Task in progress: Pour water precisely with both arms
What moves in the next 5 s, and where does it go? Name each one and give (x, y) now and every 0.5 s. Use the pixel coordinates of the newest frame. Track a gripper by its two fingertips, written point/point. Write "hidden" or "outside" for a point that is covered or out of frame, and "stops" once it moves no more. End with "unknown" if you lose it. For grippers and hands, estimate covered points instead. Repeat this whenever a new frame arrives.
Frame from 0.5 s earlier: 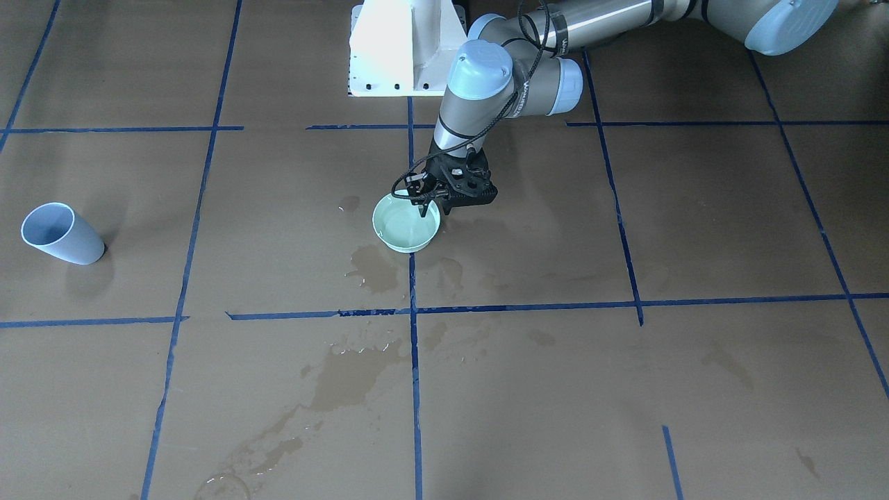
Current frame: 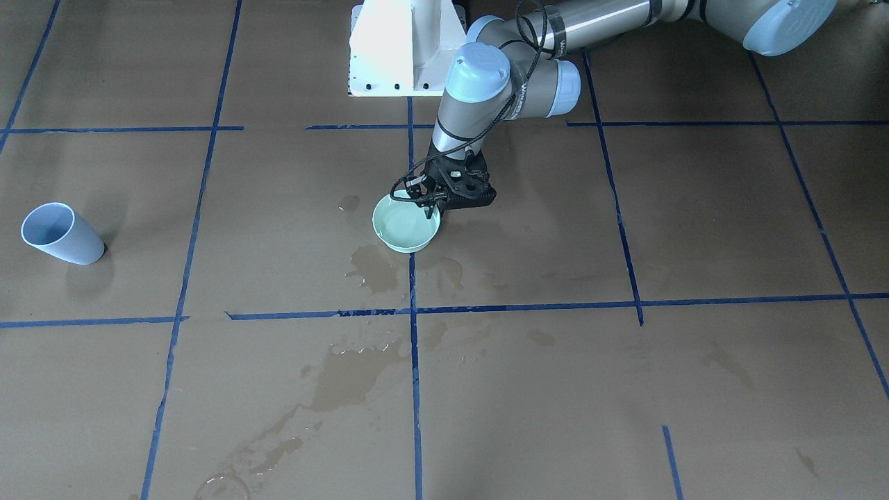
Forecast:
pale green bowl: (406, 222) (426, 222) (447, 221) (503, 220) (578, 219) (647, 211) (699, 205) (710, 206) (721, 207) (729, 208) (729, 208)
robot's left gripper: (439, 216)/(425, 217) (439, 222)/(438, 223) (466, 221)/(465, 221) (515, 220)/(514, 220) (587, 223)/(586, 223) (671, 218)/(670, 218) (727, 209)/(726, 209) (747, 211)/(746, 211) (754, 212)/(753, 212) (756, 213)/(755, 213) (770, 215)/(747, 211)

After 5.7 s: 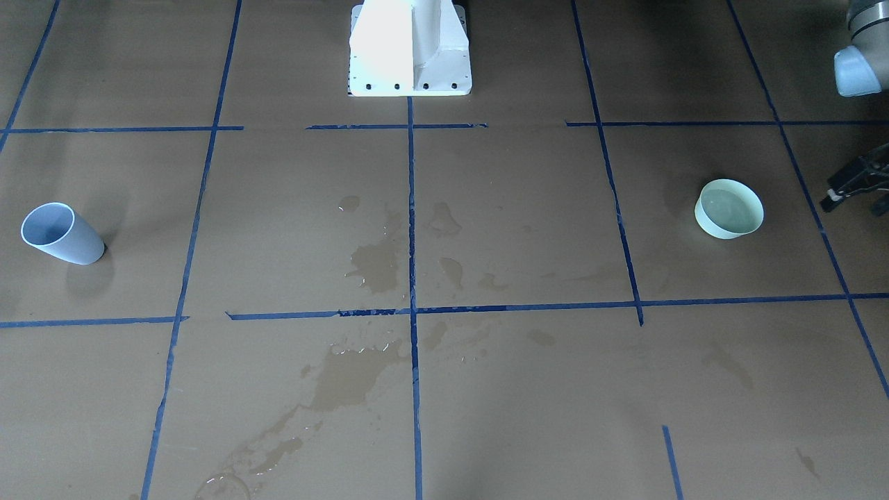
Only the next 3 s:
robot's left gripper: (878, 213)/(831, 208) outside outside outside outside stops

